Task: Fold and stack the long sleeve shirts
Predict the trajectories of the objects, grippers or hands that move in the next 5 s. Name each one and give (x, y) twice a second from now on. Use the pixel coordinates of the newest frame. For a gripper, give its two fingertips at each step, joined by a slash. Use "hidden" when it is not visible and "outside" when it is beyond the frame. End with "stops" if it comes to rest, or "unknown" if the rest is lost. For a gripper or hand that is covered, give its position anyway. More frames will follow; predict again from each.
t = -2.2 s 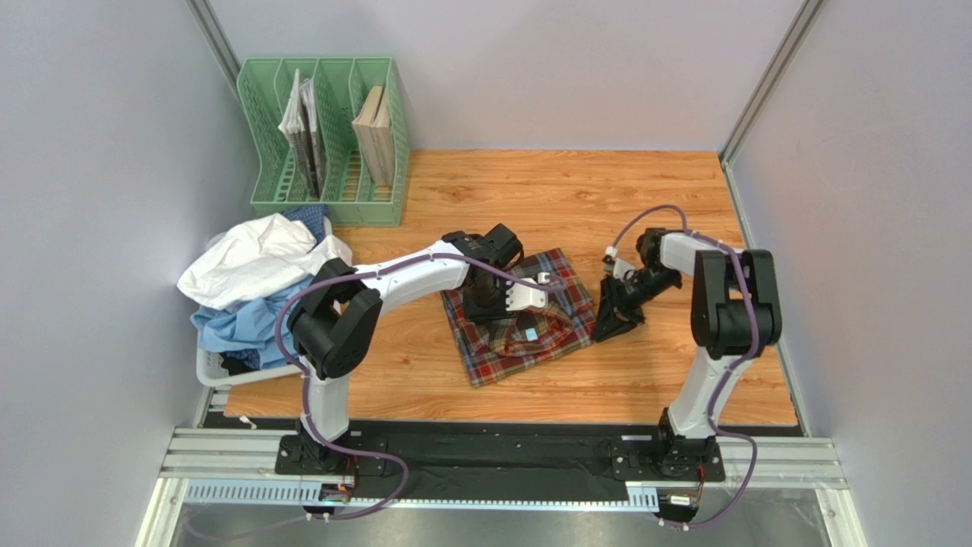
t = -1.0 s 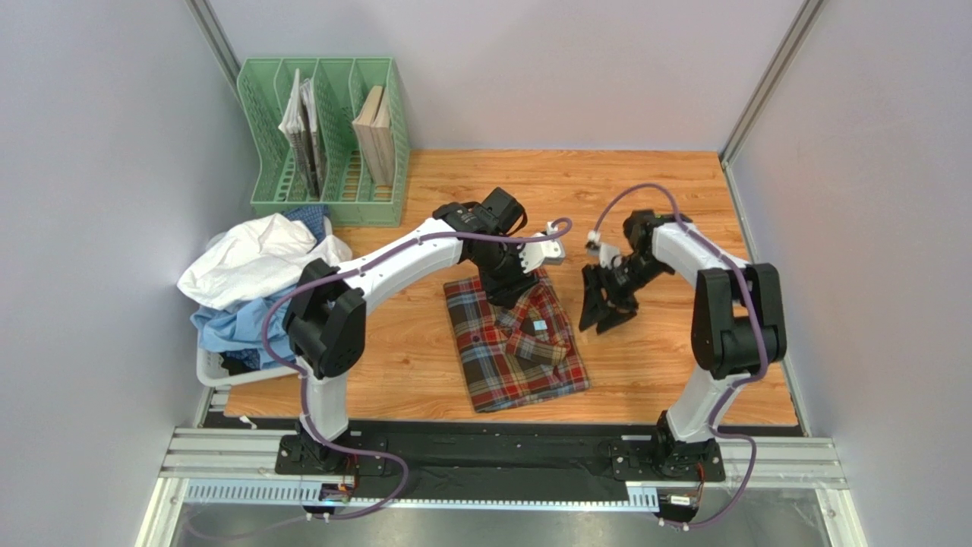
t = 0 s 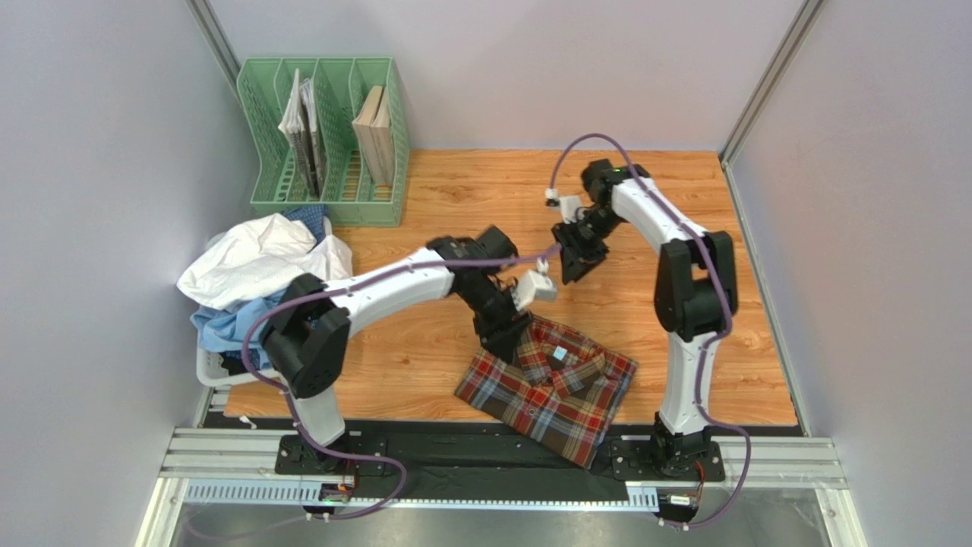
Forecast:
folded red plaid shirt: (547, 387) (547, 387) (539, 380) (544, 356) (533, 357) (512, 356) (510, 351) stops
robot's left gripper: (508, 348)/(512, 363) (516, 297)/(517, 315) (463, 316)/(463, 316) (462, 294)/(470, 304) (469, 328)/(470, 329) (457, 292)/(457, 293) (441, 275)/(453, 289) (444, 306)/(456, 317) (445, 311)/(455, 319) (454, 318)/(454, 318) (456, 311)/(456, 311)
robot's right gripper: (565, 283)/(574, 280) (622, 354)/(637, 350) (606, 336)/(606, 336) (584, 288)/(592, 284) (585, 305)/(590, 303) (581, 323)/(582, 323) (587, 308)/(601, 306) (569, 330)/(582, 329) (568, 335)/(574, 334) (573, 329)/(573, 329) (583, 327)/(583, 327)

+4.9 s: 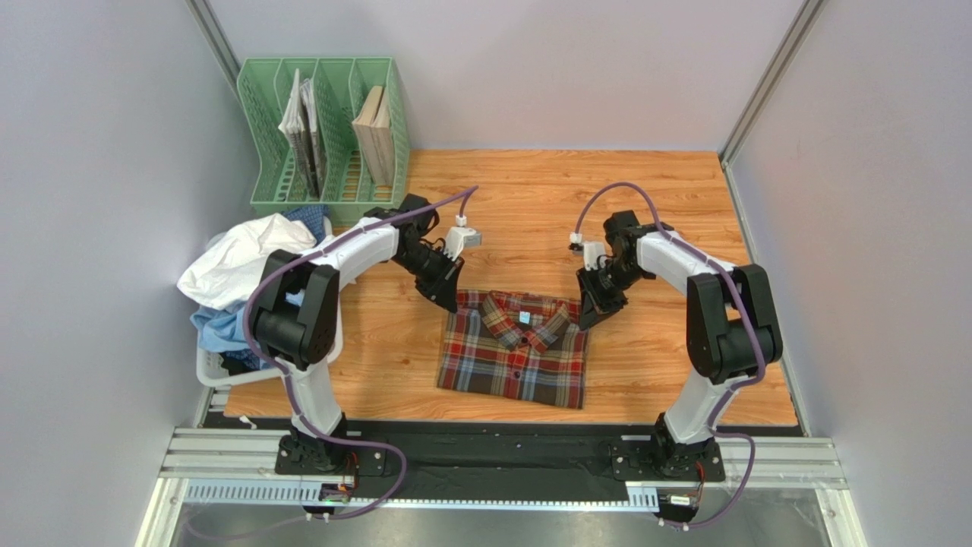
folded red plaid shirt: (515, 348) (517, 339) (520, 333) (530, 322) (568, 295) (575, 282) (620, 248) (671, 224) (675, 224) (676, 221) (675, 203)
robot's left gripper: (456, 311)/(456, 311) (446, 306)/(451, 310) (480, 330)/(484, 341) (484, 337)/(493, 335) (469, 267)/(487, 282) (417, 247)/(441, 276) (403, 258)/(430, 285) (401, 264)/(428, 290) (395, 266)/(422, 294) (390, 269)/(417, 300) (384, 275)/(411, 307)
robot's right gripper: (583, 327)/(583, 327) (580, 309)/(585, 308) (555, 334)/(567, 331) (563, 328)/(578, 333) (596, 277)/(634, 272) (548, 319)/(582, 298) (615, 249)/(649, 243) (652, 242)/(687, 231) (667, 235)/(706, 226) (652, 285)/(692, 283) (651, 247)/(689, 248)

